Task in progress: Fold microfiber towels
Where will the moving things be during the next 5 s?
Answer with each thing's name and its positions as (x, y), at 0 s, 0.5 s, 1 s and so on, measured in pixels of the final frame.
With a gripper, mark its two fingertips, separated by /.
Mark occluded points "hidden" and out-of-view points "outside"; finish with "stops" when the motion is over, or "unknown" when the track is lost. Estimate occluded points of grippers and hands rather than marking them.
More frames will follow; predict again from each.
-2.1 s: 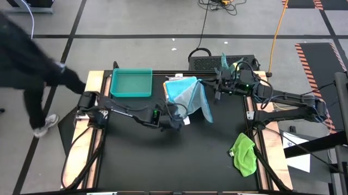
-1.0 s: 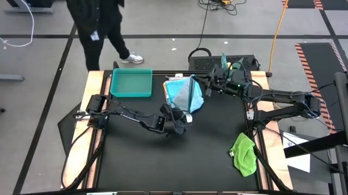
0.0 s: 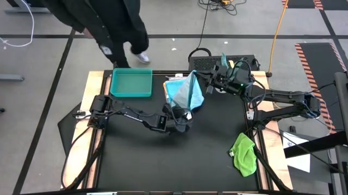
light blue microfiber towel: (188, 95) (189, 96) (189, 97) (190, 97) (190, 97) (190, 95) (189, 94) (189, 94) (189, 95) (188, 97) (183, 100)
robot's left gripper: (183, 108)/(188, 113) (182, 104)/(188, 108) (181, 102)/(181, 102) (183, 110)/(184, 112) (188, 110)/(190, 112) (188, 104)/(191, 107) (186, 107)/(189, 110) (188, 108)/(191, 111) (188, 105)/(191, 108) (187, 101)/(187, 101) (164, 93)/(164, 93)
robot's right gripper: (195, 72)/(195, 72) (194, 74)/(194, 74) (193, 77)/(193, 77) (195, 76)/(195, 76) (195, 76)/(195, 76) (196, 70)/(196, 70) (196, 70)/(196, 70) (196, 70)/(196, 70) (195, 71)/(195, 71) (195, 74)/(195, 74) (199, 84)/(199, 84)

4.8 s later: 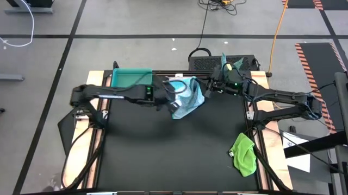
light blue microfiber towel: (186, 99) (177, 102) (178, 99) (180, 96) (180, 103) (177, 124) (176, 139) (176, 145) stops
robot's left gripper: (172, 96)/(172, 96) (150, 87)/(150, 87) (144, 63)/(144, 63) (142, 77)/(142, 77) (146, 106)/(146, 106) (143, 138)/(143, 138) (144, 170)/(144, 170) (145, 168)/(146, 172) (156, 143)/(159, 146) (156, 139)/(159, 142) (157, 139)/(159, 142)
robot's right gripper: (196, 78)/(196, 78) (207, 96)/(207, 96) (212, 69)/(212, 69) (213, 71)/(213, 71) (218, 101)/(218, 101) (210, 131)/(210, 131) (210, 152)/(210, 152) (210, 166)/(210, 163) (205, 158)/(205, 157) (211, 157)/(211, 157) (208, 165)/(208, 165)

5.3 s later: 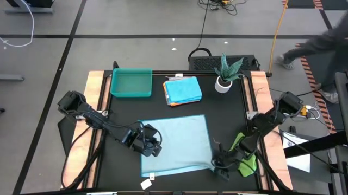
robot's right gripper: (214, 173)/(214, 173) (213, 162)/(213, 162) (208, 160)/(208, 160) (210, 154)/(210, 154) (209, 161)/(209, 161) (214, 168)/(214, 168) (216, 171)/(216, 171) (215, 172)/(215, 172) (204, 160)/(204, 160) (205, 165)/(205, 165) (205, 174)/(205, 174)

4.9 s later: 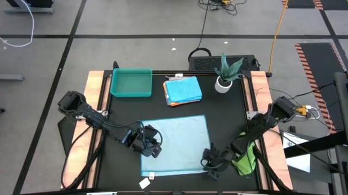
light blue microfiber towel: (176, 146) (176, 146) (176, 146) (176, 146) (176, 146) (174, 149) (173, 150) (173, 150) (173, 150) stops
robot's left gripper: (157, 141)/(159, 144) (156, 140)/(159, 143) (156, 140)/(159, 143) (156, 140)/(159, 143) (152, 151)/(155, 154) (146, 169)/(148, 173) (143, 182)/(145, 186) (142, 176)/(143, 177) (144, 182)/(144, 182) (147, 194)/(147, 194) (151, 164)/(151, 164)
robot's right gripper: (204, 170)/(204, 170) (206, 163)/(206, 163) (209, 166)/(209, 166) (215, 179)/(215, 179) (208, 175)/(208, 175) (207, 175)/(207, 175) (204, 170)/(204, 170) (198, 162)/(198, 162) (198, 162)/(198, 162) (198, 162)/(198, 162) (194, 154)/(194, 154)

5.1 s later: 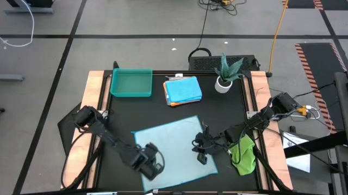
light blue microfiber towel: (173, 153) (173, 153) (173, 153) (173, 153) (174, 153) (178, 150) (183, 146) (188, 142) stops
robot's left gripper: (153, 159)/(153, 159) (151, 146)/(151, 146) (150, 148)/(150, 148) (149, 140)/(149, 140) (150, 138)/(150, 138) (149, 142)/(150, 142) (153, 142)/(154, 143) (159, 129)/(159, 129) (159, 116)/(162, 118) (153, 107)/(156, 109) (153, 106)/(156, 109)
robot's right gripper: (192, 151)/(192, 151) (191, 133)/(191, 133) (192, 126)/(192, 126) (197, 121)/(197, 121) (203, 122)/(203, 122) (217, 119)/(217, 119) (210, 121)/(210, 121) (209, 128)/(209, 128) (212, 127)/(213, 125) (212, 118)/(215, 116) (216, 112)/(219, 110)

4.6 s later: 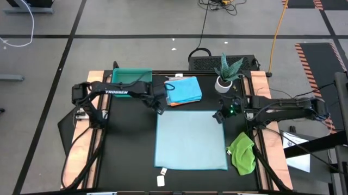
robot's right gripper: (212, 116)/(215, 114) (216, 112)/(219, 110) (218, 115)/(221, 113) (220, 111)/(223, 109) (220, 113)/(224, 112) (217, 113)/(220, 111) stops

